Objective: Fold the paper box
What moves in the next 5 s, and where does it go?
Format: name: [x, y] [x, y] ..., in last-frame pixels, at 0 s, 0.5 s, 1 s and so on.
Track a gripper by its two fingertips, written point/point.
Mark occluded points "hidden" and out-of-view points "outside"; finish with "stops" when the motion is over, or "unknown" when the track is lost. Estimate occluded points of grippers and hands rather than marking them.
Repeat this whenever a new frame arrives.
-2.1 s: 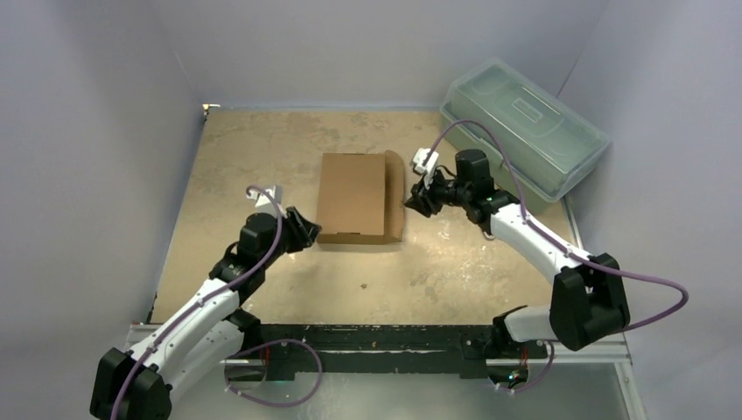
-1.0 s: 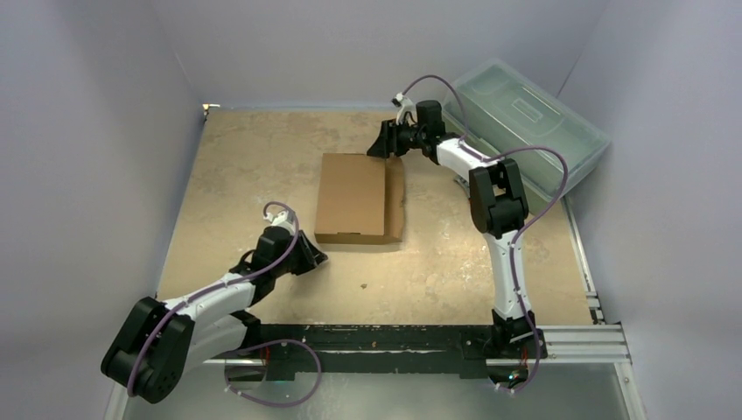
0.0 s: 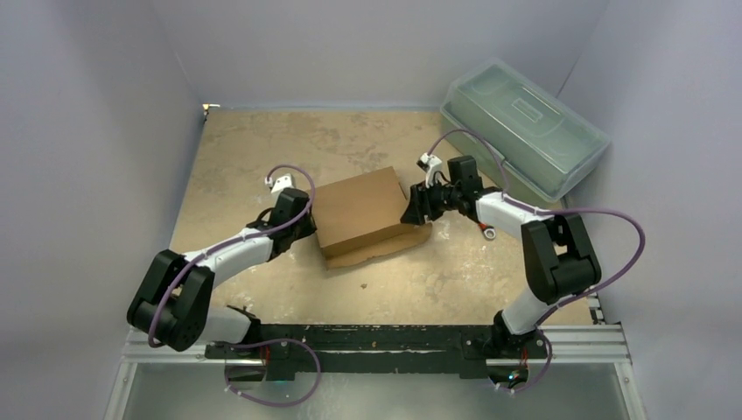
robot's left gripper: [305, 225]/[310, 223] [297, 221]/[304, 218] [312, 230]/[323, 228] [302, 227]/[321, 222] [307, 232]/[326, 227] [318, 209]/[331, 207] [314, 187]/[330, 186] [313, 202]/[338, 203] [389, 258]/[408, 281] [404, 243]/[423, 259] [406, 248]/[419, 261]
robot's right gripper: [401, 219]/[412, 213] [417, 205]/[425, 198] [410, 211]/[412, 209] [408, 205]/[416, 196] [410, 213]/[418, 208] [408, 222]/[412, 220] [410, 229]/[417, 225] [425, 214]/[438, 189] [439, 207]/[455, 182] [446, 208]/[462, 186] [446, 211]/[462, 191]

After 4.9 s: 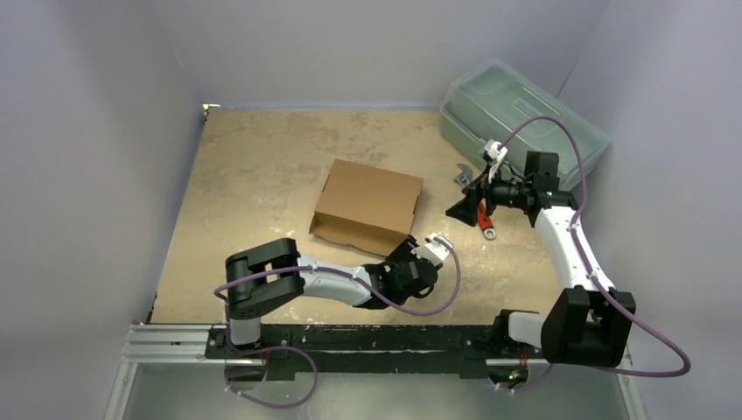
robot's left gripper: [406, 248]/[420, 261] [386, 243]/[399, 248] [371, 240]/[377, 238] [345, 222]/[347, 219] [326, 224]/[327, 223] [329, 220]/[330, 219] [327, 220]/[330, 219] [347, 248]/[361, 250] [380, 269]/[395, 293] [379, 259]/[393, 285] [390, 256]/[401, 276]
robot's right gripper: [446, 211]/[462, 191] [448, 207]/[464, 188] [448, 205]/[466, 186] [427, 181]/[432, 176] [422, 164]/[423, 163] [426, 188]/[427, 186] [433, 199]/[435, 197] [437, 216]/[450, 187] [438, 230]/[450, 201] stops

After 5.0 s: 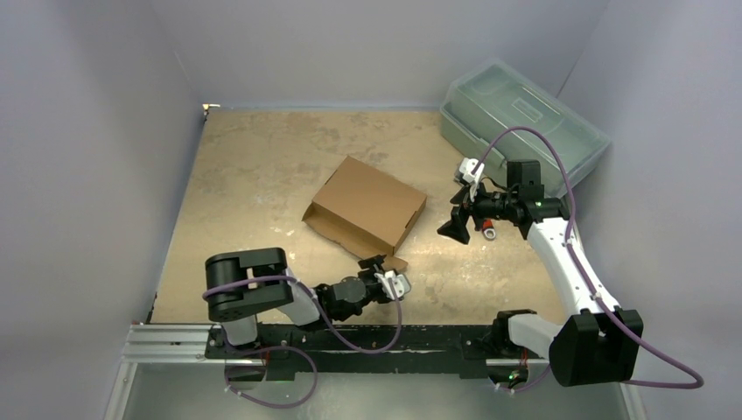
robot's left gripper: [389, 255]/[401, 276] [396, 258]/[403, 272] [398, 258]/[402, 265] [396, 260]/[397, 261] [389, 262]/[390, 263] [385, 262]/[385, 262] [383, 261]/[384, 262] [381, 262]/[381, 263] [380, 263]/[381, 264] [382, 257]/[383, 258] [386, 249]/[391, 253]
robot's right gripper: [438, 230]/[450, 202] [438, 230]/[450, 202] [438, 230]/[450, 202] [438, 231]/[450, 204] [430, 232]/[442, 207] [414, 203]/[432, 188] [412, 207]/[427, 201] stops

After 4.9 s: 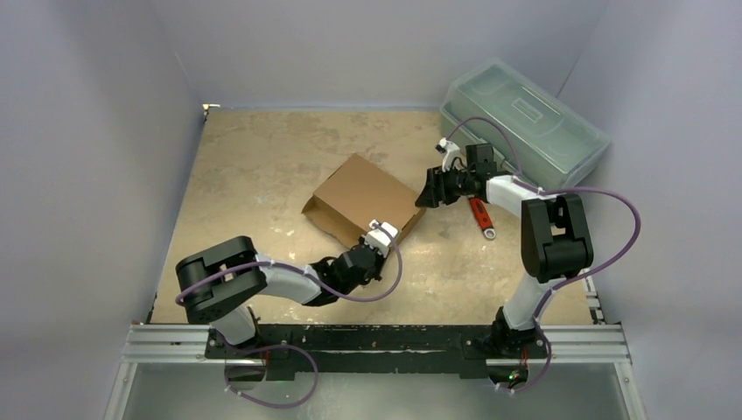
brown cardboard box: [365, 207] [365, 207] [365, 207] [369, 197] [370, 195] [370, 195] [371, 194] [375, 191] [379, 188] [379, 188] [392, 210]
robot's left gripper: [387, 251]/[388, 251] [377, 236]/[390, 243] [361, 277]/[362, 277] [379, 251]/[380, 251] [383, 240]/[385, 241] [320, 231]/[323, 230] [317, 204]/[317, 203] [316, 190]/[318, 189] [319, 198]/[342, 187] [340, 181]/[349, 174] [340, 188]/[342, 187]

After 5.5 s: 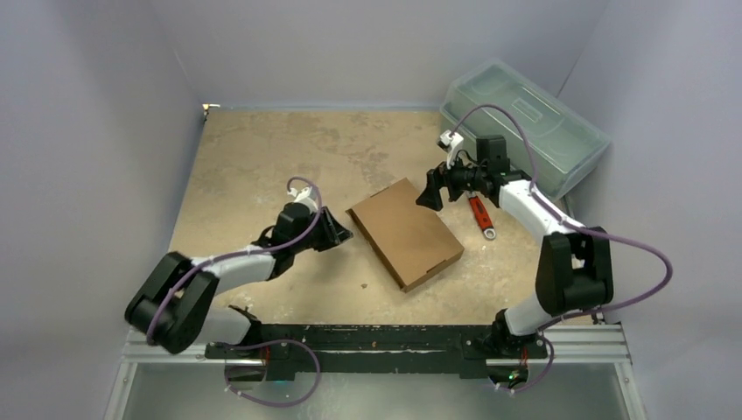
brown cardboard box: [406, 234] [406, 234] [406, 234] [407, 234] [415, 231] [413, 232] [415, 230] [417, 228] [419, 226] stops
robot's left gripper: [344, 235]/[351, 233] [323, 225]/[341, 217] [333, 219]/[335, 217] [347, 218]/[347, 217] [358, 210]/[358, 210] [338, 214]/[341, 214] [365, 230]/[366, 230] [364, 227]/[366, 226] [390, 276]/[390, 276] [415, 267]/[415, 267] [409, 265]/[411, 265]
robot's right gripper: [416, 201]/[433, 184] [401, 195]/[417, 185] [401, 192]/[415, 187] [401, 193]/[412, 189] [403, 191]/[414, 186] [404, 191]/[421, 183] [410, 198]/[422, 194] [414, 194]/[431, 186] [432, 216]/[446, 202] [439, 220]/[451, 211] [439, 217]/[453, 206]

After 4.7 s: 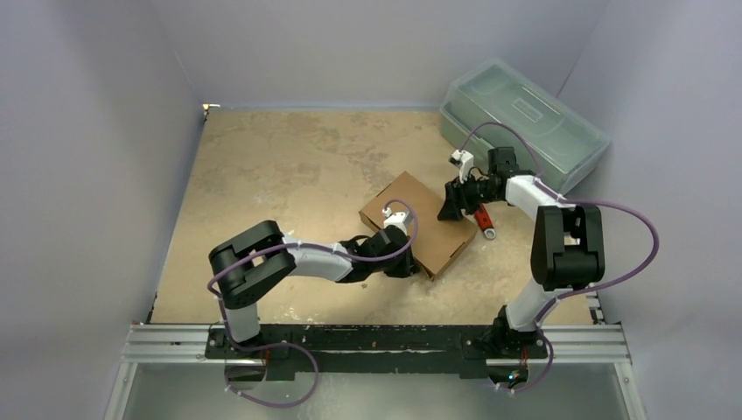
robot's left gripper: [417, 267]/[418, 267] [402, 277]/[405, 277] [423, 279]/[424, 279] [430, 266]/[431, 266] [385, 272]/[400, 276] [344, 187]/[370, 188] [361, 195]/[381, 198] [364, 253]/[365, 253] [393, 275]/[394, 275] [367, 245]/[367, 245] [371, 254]/[371, 254]
robot's right gripper: [437, 218]/[447, 209] [440, 216]/[454, 205] [441, 220]/[454, 211] [442, 216]/[457, 206] [456, 214]/[474, 186] [433, 272]/[432, 266] [474, 227]/[484, 214] [499, 208]/[502, 205] [459, 231]/[460, 229] [450, 232]/[453, 229] [450, 234]/[452, 232]

